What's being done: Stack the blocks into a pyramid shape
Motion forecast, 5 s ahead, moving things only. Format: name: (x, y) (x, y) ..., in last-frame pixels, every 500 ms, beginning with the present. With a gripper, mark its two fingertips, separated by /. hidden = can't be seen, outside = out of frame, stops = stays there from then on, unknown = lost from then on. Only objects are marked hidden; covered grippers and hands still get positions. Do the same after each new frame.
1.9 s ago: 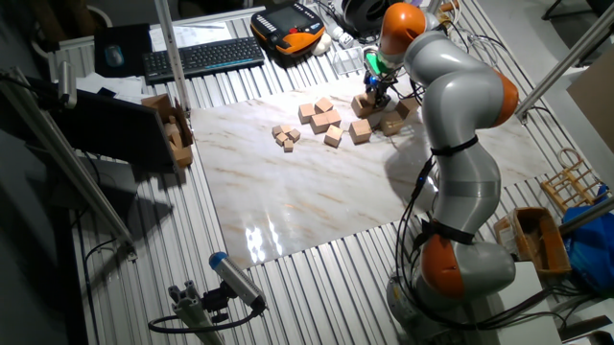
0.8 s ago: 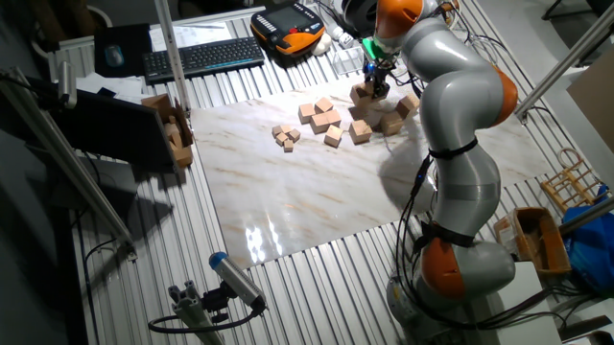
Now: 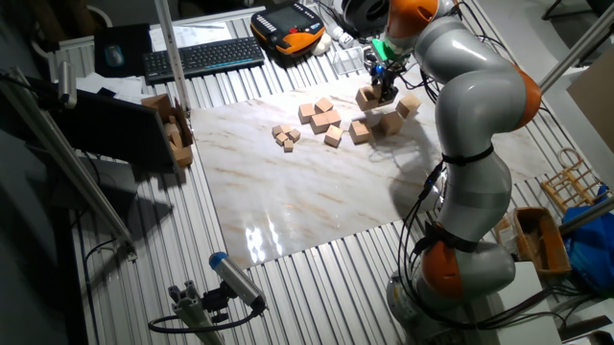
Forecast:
long wooden double-cube block: (376, 96) (376, 97) (376, 98) (376, 99) (376, 99) (378, 101) (380, 108) (382, 113) stops
gripper: (372, 90)/(379, 102) (372, 91)/(379, 103) (372, 92)/(379, 104) (372, 92)/(379, 104) (371, 92)/(379, 104) (373, 94)/(380, 106) (377, 100)/(384, 113) (377, 106)/(385, 119) stops

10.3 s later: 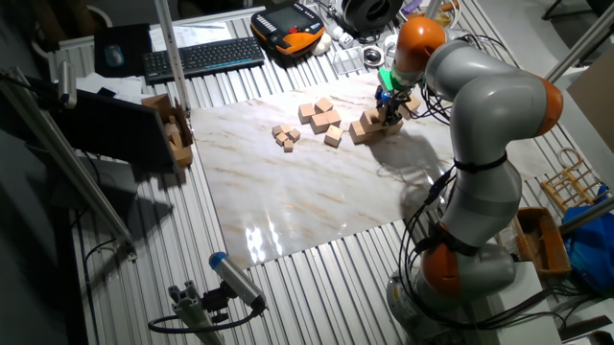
gripper: (377, 112)/(382, 125) (377, 112)/(383, 125) (377, 112)/(383, 125) (377, 113)/(383, 125) (376, 113)/(383, 125) (376, 113)/(382, 125) (376, 113)/(382, 125) (376, 111)/(383, 126) (376, 111)/(384, 126) (376, 103)/(386, 123) (376, 97)/(387, 116)

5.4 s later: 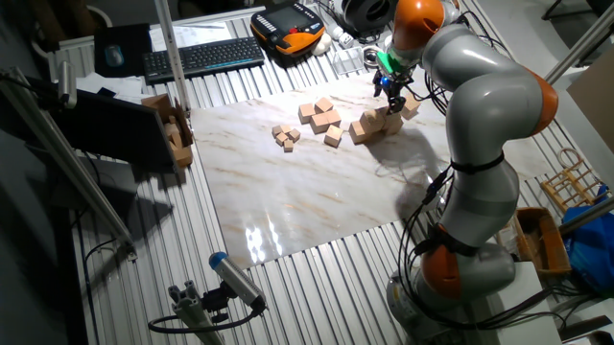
gripper: (376, 98)/(386, 114) (383, 99)/(389, 107) (398, 97)/(398, 98) (408, 101)/(408, 101) (409, 102)/(409, 102) (409, 102)/(409, 102) (410, 102)/(412, 104) (410, 98)/(417, 107) (407, 93)/(420, 108) stops

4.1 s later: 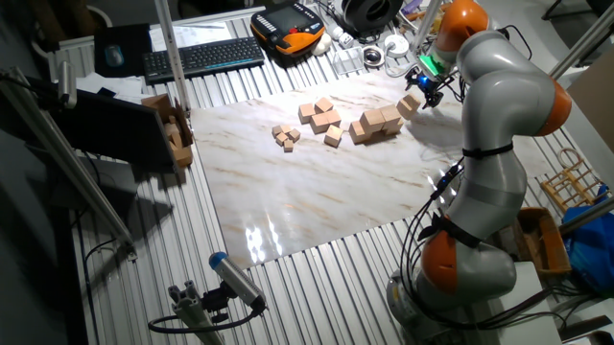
wooden cube: (408, 106) (408, 106) (408, 106) (408, 106) (408, 106) (408, 106) (408, 106) (408, 106) (409, 106) (412, 102) (416, 96)

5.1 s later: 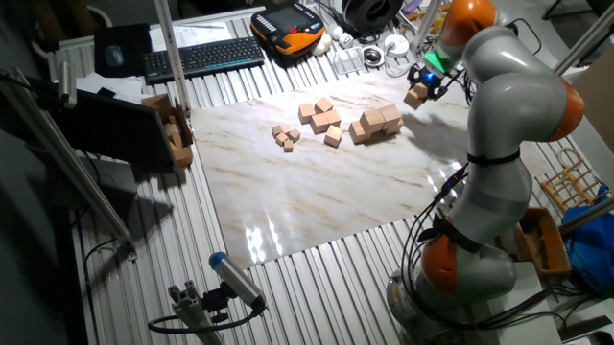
wooden cube: (416, 95) (424, 86) (425, 85) (422, 87) (418, 88) (410, 91) (401, 94) (400, 94) (400, 94) (394, 101) (390, 104)
gripper: (409, 91)/(421, 101) (415, 83)/(429, 91) (416, 82)/(431, 88) (416, 83)/(431, 88) (409, 87)/(425, 89) (400, 92)/(415, 92) (392, 96)/(407, 93) (392, 97)/(406, 93) (392, 98)/(406, 92) (387, 104)/(401, 99) (382, 106)/(396, 102)

